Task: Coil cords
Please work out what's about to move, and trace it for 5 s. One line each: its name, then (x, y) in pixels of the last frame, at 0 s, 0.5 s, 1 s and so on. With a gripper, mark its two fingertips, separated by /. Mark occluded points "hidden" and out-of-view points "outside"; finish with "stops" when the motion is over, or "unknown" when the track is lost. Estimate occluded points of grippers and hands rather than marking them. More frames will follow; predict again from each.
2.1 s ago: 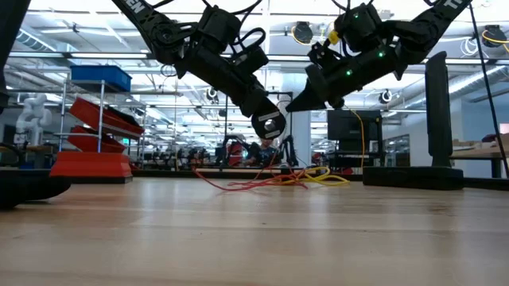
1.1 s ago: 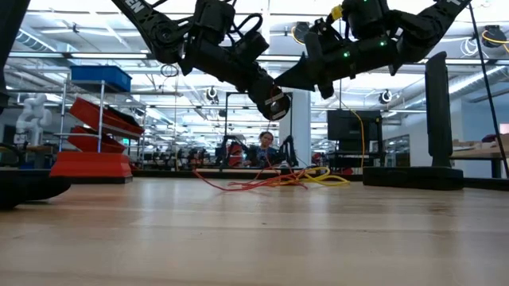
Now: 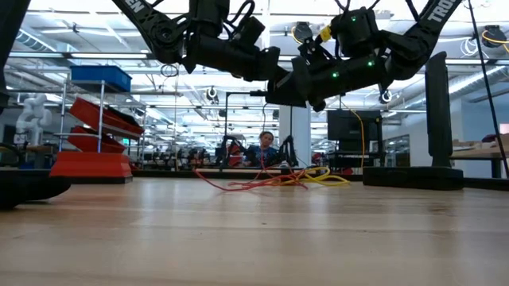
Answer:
black cord spool: (280, 83) (279, 75) (270, 73) (261, 78) (258, 84) (259, 83) (260, 82) stops
robot's left gripper: (286, 73)/(286, 73) (286, 71)/(286, 71) (269, 57)/(269, 57) (265, 70)/(265, 70) (261, 76)/(261, 76) (262, 75)/(263, 75) (264, 74)/(264, 74) stops
robot's right gripper: (267, 100)/(267, 100) (275, 116)/(275, 116) (279, 123)/(279, 123) (278, 124)/(278, 124) (279, 128)/(279, 128) (282, 132)/(282, 132) (282, 133)/(282, 133) (276, 124)/(277, 124) (277, 140)/(278, 140) (276, 136)/(277, 136) (275, 134)/(276, 134)

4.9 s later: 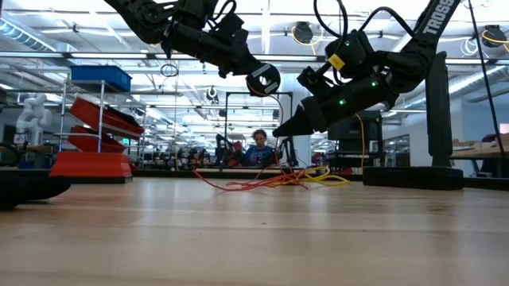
black cord spool: (263, 80) (263, 80) (257, 93) (254, 110) (254, 128) (261, 129) (276, 106) (280, 99) (275, 109) (264, 121) (262, 122)
robot's left gripper: (267, 71)/(267, 71) (267, 71)/(267, 71) (269, 74)/(269, 74) (256, 98)/(256, 98) (254, 126)/(254, 126) (267, 123)/(267, 123) (278, 94)/(278, 94) (285, 80)/(285, 80) (278, 96)/(278, 96) (269, 109)/(269, 109) (268, 109)/(268, 109)
robot's right gripper: (275, 134)/(276, 133) (278, 135)/(278, 135) (295, 149)/(295, 149) (293, 147)/(293, 147) (284, 136)/(284, 136) (270, 120)/(270, 120) (268, 120)/(268, 120) (274, 128)/(274, 128) (281, 135)/(281, 135) stops

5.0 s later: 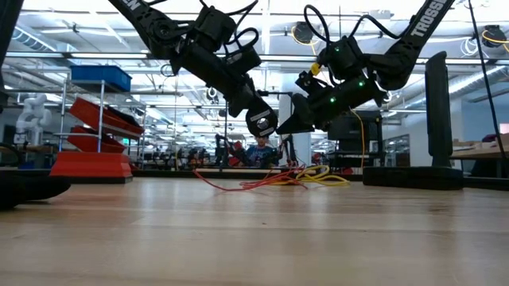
black cord spool: (262, 122) (259, 122) (260, 120) (262, 117) (263, 113) (266, 108) (269, 98) (257, 111) (241, 128) (248, 132) (264, 120)
robot's left gripper: (268, 109)/(268, 109) (267, 109)/(267, 109) (269, 106)/(269, 106) (268, 106)/(268, 106) (270, 100)/(270, 100) (274, 97)/(274, 97) (277, 79)/(277, 79) (266, 99)/(266, 99) (249, 118)/(249, 118) (257, 121)/(257, 121) (271, 109)/(271, 109)
robot's right gripper: (279, 132)/(279, 132) (283, 141)/(283, 141) (279, 152)/(281, 153) (276, 163)/(279, 163) (277, 160)/(280, 160) (282, 160)/(286, 160) (287, 157)/(287, 157) (285, 156)/(285, 156) (282, 146)/(282, 146) (267, 115)/(267, 115) (263, 105)/(263, 105)

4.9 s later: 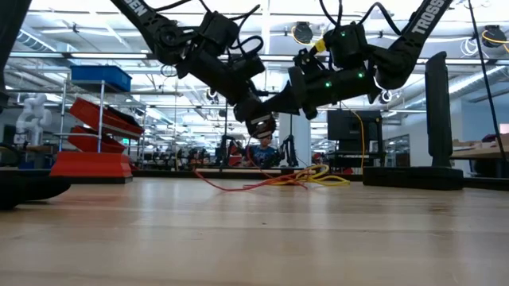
black cord spool: (261, 124) (274, 103) (279, 95) (284, 76) (282, 59) (276, 52) (255, 86) (241, 103) (252, 106) (266, 90) (275, 75)
red cord: (257, 171) (258, 169) (260, 168) (261, 166) (262, 163) (263, 161) (262, 166) (265, 167) (269, 165) (274, 164) (275, 164)
robot's left gripper: (268, 111)/(268, 111) (279, 89)/(279, 89) (282, 81)/(282, 81) (286, 64)/(286, 64) (284, 53)/(284, 53) (277, 41)/(277, 41) (262, 75)/(262, 75) (248, 95)/(248, 95) (257, 96)/(257, 96) (271, 74)/(271, 74) (278, 63)/(278, 63)
robot's right gripper: (263, 106)/(263, 106) (262, 105)/(262, 105) (260, 97)/(260, 97) (258, 107)/(258, 107) (262, 115)/(262, 115) (265, 120)/(265, 120) (266, 124)/(266, 124) (267, 118)/(267, 118) (263, 84)/(263, 84) (260, 79)/(260, 79) (259, 81)/(259, 81)

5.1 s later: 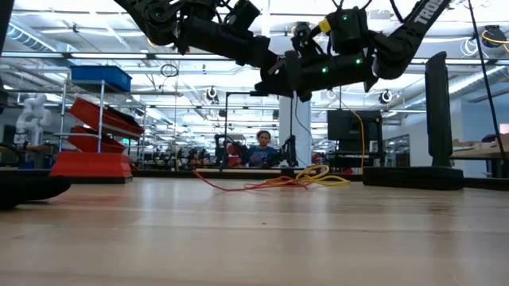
red cord: (275, 164) (275, 163) (278, 162) (285, 161) (291, 160) (296, 160) (299, 159) (299, 159) (297, 162) (294, 167) (291, 170)
robot's right gripper: (257, 86)/(257, 86) (254, 86)/(254, 86) (259, 98)/(260, 98) (270, 96)/(273, 96) (284, 99)/(286, 100) (290, 90)/(292, 90) (286, 75)/(286, 74) (286, 83)/(287, 82) (290, 89)/(290, 89) (297, 111)/(297, 111) (310, 142)/(310, 142)

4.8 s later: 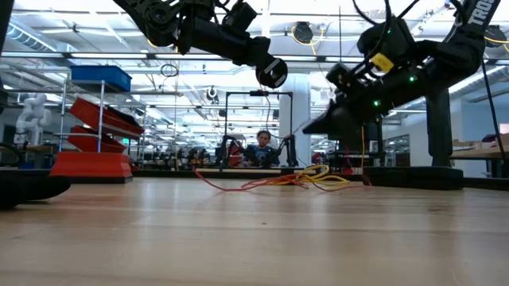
black cord spool: (271, 72) (272, 73) (273, 73) (274, 73) (275, 73) (275, 73) (275, 74) (271, 88) (265, 103) (260, 118) (254, 133)
red cord: (292, 170) (289, 170) (286, 171) (282, 171) stops
robot's left gripper: (273, 59)/(273, 59) (273, 61)/(273, 61) (274, 61)/(274, 61) (275, 60)/(275, 60) (275, 61)/(275, 61) (276, 61)/(276, 61) (276, 61)/(276, 61) (274, 75)/(274, 75) (265, 99)/(265, 99) (256, 105)/(256, 105) (260, 119)/(260, 119)
robot's right gripper: (304, 129)/(304, 129) (300, 130)/(302, 127) (285, 108)/(291, 110) (267, 125)/(272, 128) (262, 130)/(265, 132) (258, 123)/(260, 124) (262, 135)/(262, 135) (274, 143)/(274, 143) (278, 136)/(278, 136) (273, 110)/(273, 110) (265, 96)/(265, 96)

